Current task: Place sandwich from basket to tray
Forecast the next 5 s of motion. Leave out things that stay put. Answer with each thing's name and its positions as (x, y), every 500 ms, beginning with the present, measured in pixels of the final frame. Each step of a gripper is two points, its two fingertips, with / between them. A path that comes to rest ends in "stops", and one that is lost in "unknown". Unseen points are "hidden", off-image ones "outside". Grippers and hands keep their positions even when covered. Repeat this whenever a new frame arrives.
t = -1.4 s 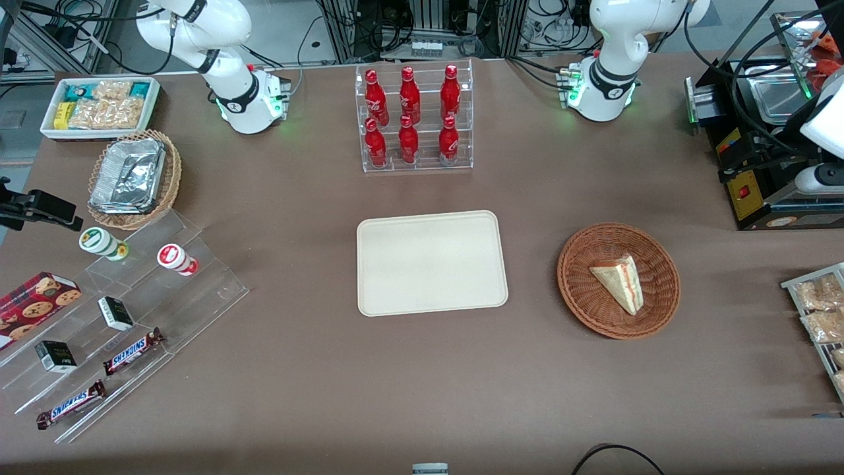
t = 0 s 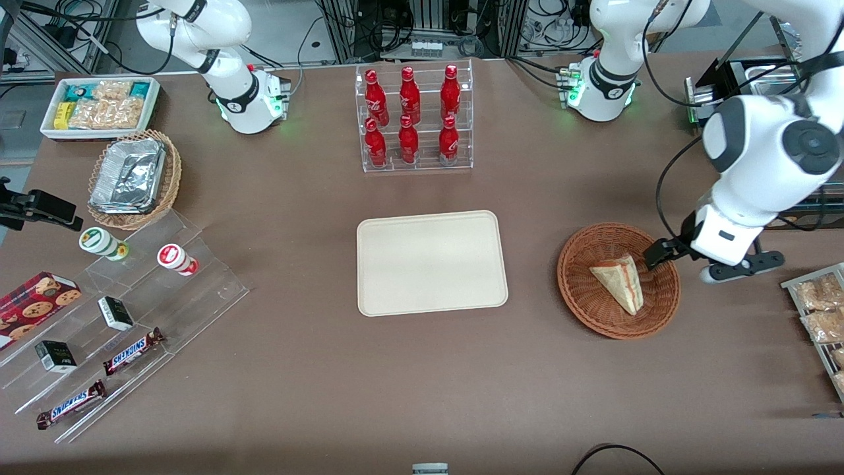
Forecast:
triangular sandwich: (620, 282) (620, 282) (620, 282) (620, 282) (626, 289) (583, 270) (485, 255) (431, 255) (423, 256) (426, 261) (426, 263)
gripper: (650, 266)/(690, 256) (622, 267)/(653, 250) (609, 273)/(637, 255) (607, 276)/(628, 262) (620, 277)/(628, 272) (590, 249)/(597, 246) (476, 220)/(482, 219) (425, 228)/(432, 228) (418, 229)/(424, 228) (423, 238)/(429, 237) (414, 240)/(433, 238)

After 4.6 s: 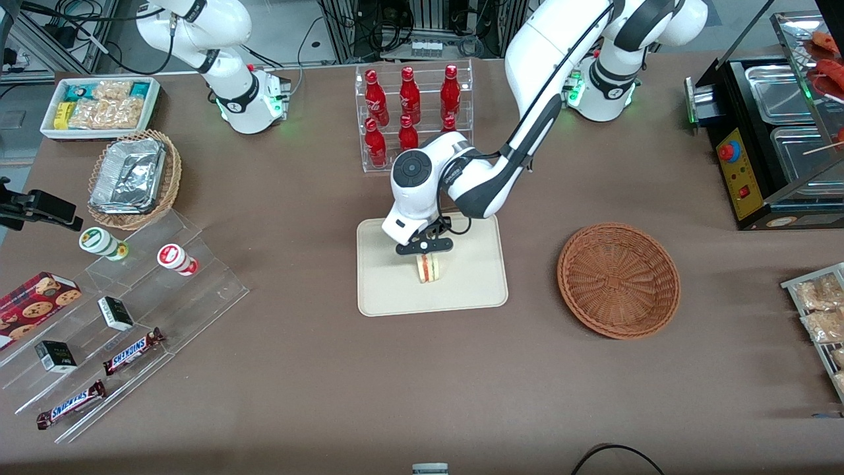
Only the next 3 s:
gripper: (422, 239)/(429, 238) (409, 240)/(434, 237) (408, 229)/(447, 222) (509, 223)/(556, 208) (620, 197)/(674, 189) (692, 184)/(749, 183) (700, 187)/(757, 186)

